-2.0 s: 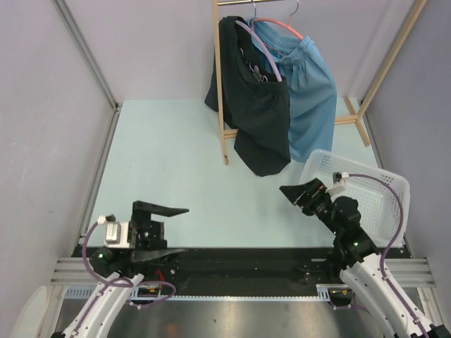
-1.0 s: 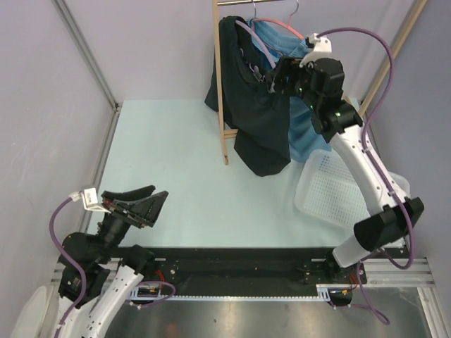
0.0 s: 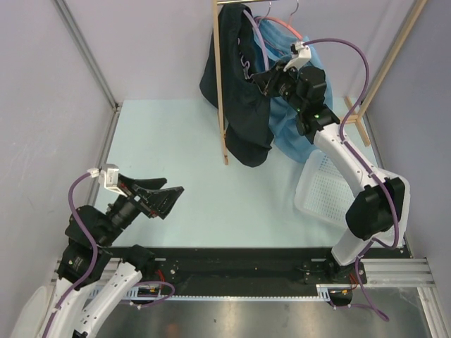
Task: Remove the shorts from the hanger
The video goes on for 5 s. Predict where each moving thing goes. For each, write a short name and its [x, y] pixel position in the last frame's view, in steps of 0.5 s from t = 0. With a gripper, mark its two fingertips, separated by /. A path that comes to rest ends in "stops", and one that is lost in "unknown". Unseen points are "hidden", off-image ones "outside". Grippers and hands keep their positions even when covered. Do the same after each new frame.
black shorts: [240, 86] [241, 90] [243, 93] [255, 132] [261, 172] [247, 178] [237, 183] [227, 187] [222, 186] stops
purple hanger: [254, 44] [251, 47] [254, 48] [261, 99] [253, 148] [233, 161] [221, 163] [209, 168] [204, 165] stops
robot's left gripper: [166, 179]/[182, 186] [165, 177]/[181, 185] [164, 176]/[181, 184] [185, 161]/[202, 169] [216, 138]/[230, 148] [214, 135]/[231, 142] [215, 130]/[226, 135] [211, 138]/[211, 139] [196, 133]/[196, 133] [194, 133]/[195, 133] [194, 136]/[194, 136]
robot's right gripper: [255, 76]/[257, 75] [254, 73]/[256, 72] [258, 72]/[260, 71] [270, 118]/[273, 118] [267, 167]/[269, 166] [253, 176]/[255, 175] [244, 177]/[245, 176] [237, 177]/[245, 169] [248, 169]/[262, 162] [255, 164]/[263, 161] [256, 162]/[262, 159]

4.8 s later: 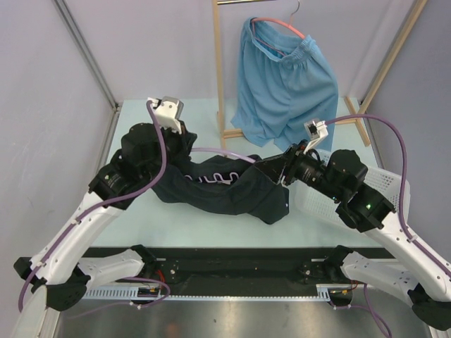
black shorts: [220, 185] [219, 186] [216, 191] [220, 198] [227, 199] [304, 169] [366, 152] [357, 151] [363, 161] [351, 187] [344, 197]
purple hanger: [202, 165] [200, 166] [204, 157] [215, 167] [217, 178] [218, 183] [221, 186] [221, 186] [221, 187] [225, 189] [231, 194]
robot's left gripper: [194, 135]/[195, 135] [193, 137]/[194, 137] [158, 140]/[158, 140] [170, 136]/[171, 135] [185, 137]/[186, 137] [185, 150]/[185, 150] [189, 152]/[190, 152] [191, 152]/[191, 152] [190, 153]/[190, 153] [195, 154]/[196, 154] [213, 160]/[213, 160]
robot's right gripper: [256, 163]/[262, 160] [258, 160]/[258, 160] [271, 162]/[271, 162] [255, 166]/[255, 166] [260, 155]/[260, 155] [347, 85]/[347, 85] [427, 48]/[427, 48] [395, 72]/[395, 72] [443, 75]/[443, 75] [371, 144]/[371, 144] [345, 177]/[358, 188]

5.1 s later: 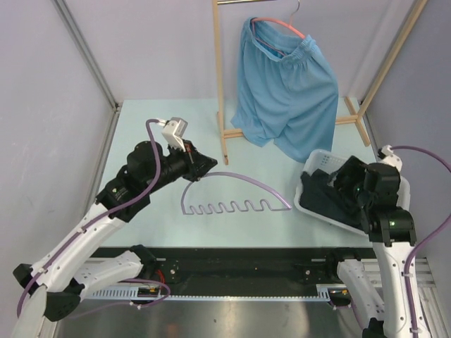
purple hanger: [233, 195] [219, 195] [212, 194] [217, 196] [221, 198] [230, 191] [250, 141] [258, 88] [257, 57] [242, 56] [235, 57]
robot's left gripper: [215, 161]/[215, 161] [208, 163]/[208, 163] [202, 163]/[202, 163] [204, 165]/[205, 165] [211, 166]/[211, 166] [192, 153]/[213, 157] [165, 159]/[186, 161] [173, 164]/[196, 169] [168, 166]/[191, 171] stops
robot's right gripper: [331, 175]/[352, 187] [274, 179]/[288, 176] [244, 209]/[254, 200] [262, 195]/[276, 185] [254, 203]/[262, 197] [260, 200]/[261, 199] [278, 168]/[280, 167] [275, 120]/[278, 120] [271, 91]/[273, 91] [254, 90]/[257, 89] [248, 88]/[250, 88]

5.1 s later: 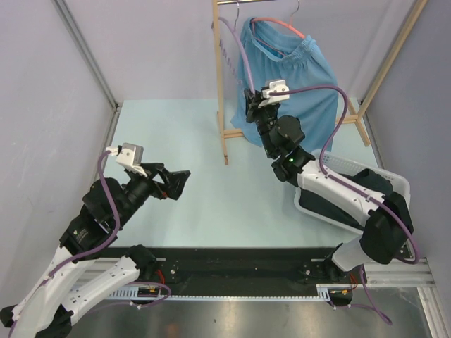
light blue shorts: [286, 92] [286, 92] [286, 92] [286, 92] [283, 91] [266, 91] [254, 95] [265, 92] [272, 105] [270, 168] [247, 184]
pink hanger: [283, 41] [283, 41] [283, 41] [283, 41] [280, 40] [264, 39] [257, 41] [270, 41] [285, 61] [264, 156] [235, 180]
robot's left gripper: [164, 164]/[189, 170] [164, 163]/[189, 170] [164, 163]/[188, 170] [164, 163]/[188, 169] [165, 163]/[189, 170] [167, 163]/[190, 170] [164, 165]/[187, 172] [167, 164]/[190, 170] [174, 160]/[197, 167] [192, 158]/[213, 165] [199, 159]/[217, 166]
robot's right gripper: [247, 89]/[249, 89] [237, 87]/[243, 86] [260, 89]/[283, 86] [327, 67]/[358, 69] [312, 63]/[322, 62] [279, 68]/[281, 68] [271, 73]/[273, 72] [277, 71]/[279, 71] [293, 90]/[295, 90] [282, 175]/[284, 175] [261, 197]/[261, 196]

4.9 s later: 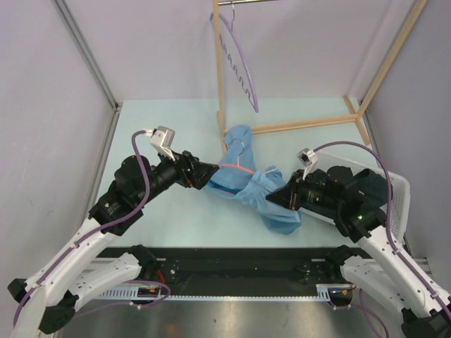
light blue shorts: [252, 183] [232, 188] [224, 190] [220, 187] [212, 182] [208, 181] [216, 184] [221, 186] [221, 189] [233, 182] [227, 191]
pink hanger: [240, 180] [221, 178] [210, 174] [201, 168] [190, 161] [180, 161] [181, 163] [183, 166] [181, 169] [157, 178] [180, 183]
robot's left gripper: [198, 159]/[217, 165] [198, 153]/[217, 159] [214, 152]/[215, 152] [201, 143]/[201, 143] [187, 135]/[187, 135] [170, 134]/[170, 134] [160, 140]/[160, 140] [162, 145]/[162, 145] [145, 151]/[145, 151] [113, 150]/[113, 150] [161, 137]/[161, 137]
robot's right gripper: [267, 196]/[268, 196] [248, 194]/[248, 193] [246, 192]/[247, 191] [248, 197]/[258, 185] [250, 202]/[259, 193] [258, 187]/[258, 187] [293, 178]/[293, 178] [302, 178]/[302, 178] [307, 181]/[307, 181] [314, 182]/[314, 182] [261, 180]/[261, 180]

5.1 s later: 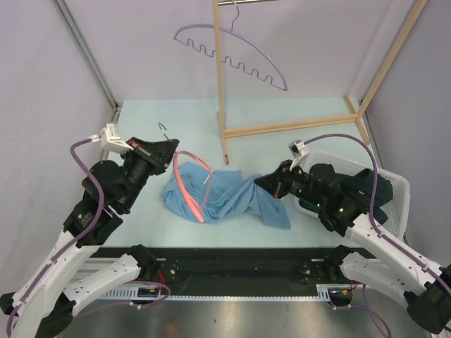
light blue shorts: [224, 195] [255, 165] [337, 141] [371, 156] [367, 169] [362, 184] [357, 199] stops
pink hanger: [192, 183] [175, 193] [179, 196] [180, 198] [187, 199] [190, 205] [194, 211] [200, 205] [198, 196] [191, 185] [190, 184]
robot's left gripper: [174, 140]/[174, 140] [158, 144]/[158, 144] [163, 149]/[163, 149] [167, 151]/[167, 151] [179, 151]/[179, 151] [179, 162]/[179, 162] [194, 165]/[194, 165] [202, 163]/[202, 163] [197, 154]/[197, 154] [180, 150]/[180, 150] [177, 150]/[177, 150]
robot's right gripper: [256, 180]/[256, 180] [297, 127]/[297, 127] [378, 66]/[378, 66] [438, 70]/[438, 70] [405, 112]/[405, 112] [367, 166]/[367, 166] [351, 195]/[351, 195] [327, 185]/[346, 200] [315, 162]/[340, 172] [220, 199]/[238, 187] [208, 196]/[219, 189]

